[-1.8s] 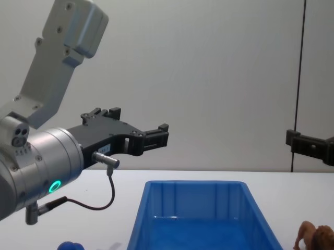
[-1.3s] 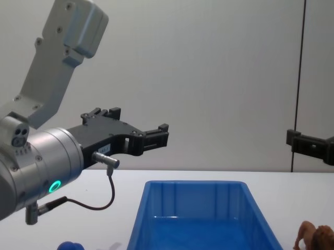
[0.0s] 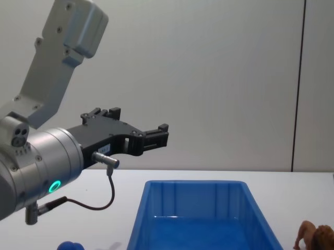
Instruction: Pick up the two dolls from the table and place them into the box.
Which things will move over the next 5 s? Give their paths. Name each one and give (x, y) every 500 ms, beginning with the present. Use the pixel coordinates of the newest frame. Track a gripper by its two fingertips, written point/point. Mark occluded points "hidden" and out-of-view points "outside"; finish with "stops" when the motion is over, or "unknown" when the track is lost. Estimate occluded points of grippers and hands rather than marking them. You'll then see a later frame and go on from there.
pinkish tan animal figurine: hidden hidden hidden hidden hidden hidden hidden (219, 231) (181, 236) (171, 238) (171, 238)
robot's right gripper: outside outside outside outside outside outside (293, 151)/(308, 146) (225, 172)/(241, 165) (198, 185)/(231, 169) (229, 178)/(267, 161) (272, 198)/(309, 179)

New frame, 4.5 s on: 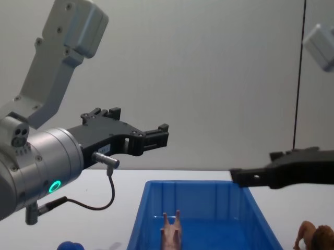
brown lion figurine: (317, 240) (317, 240) (317, 240) (317, 240) (317, 235) (308, 199) (270, 161) (232, 192) (210, 248) stops
robot's left gripper: (116, 112)/(161, 128) (116, 112)/(161, 128) (116, 112)/(161, 128) (116, 112)/(161, 128) (116, 112)/(161, 128) (116, 112)/(161, 128) (116, 112)/(161, 128) (116, 112)/(161, 128) (116, 112)/(161, 128) (116, 112)/(161, 128) (114, 118)/(158, 135)
robot's right gripper: (229, 178)/(267, 161) (272, 198)/(309, 179) (294, 228)/(330, 206) outside outside/(329, 243) (305, 217)/(321, 208) (262, 161)/(278, 153) (210, 172)/(235, 158) (207, 166)/(245, 145) (243, 174)/(278, 152) (259, 179)/(293, 156)

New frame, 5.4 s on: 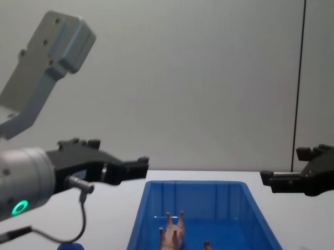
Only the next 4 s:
blue toy figurine: (71, 249) hidden hidden (71, 249) (71, 249) (81, 230) (101, 203) (157, 179) (213, 218)
robot's left gripper: (95, 145)/(141, 161) (64, 193)/(109, 210) (45, 214)/(88, 235) (52, 225)/(91, 248) (58, 242)/outside (65, 247)/outside (94, 197)/(110, 208) (147, 157)/(166, 172) (186, 143)/(214, 167)

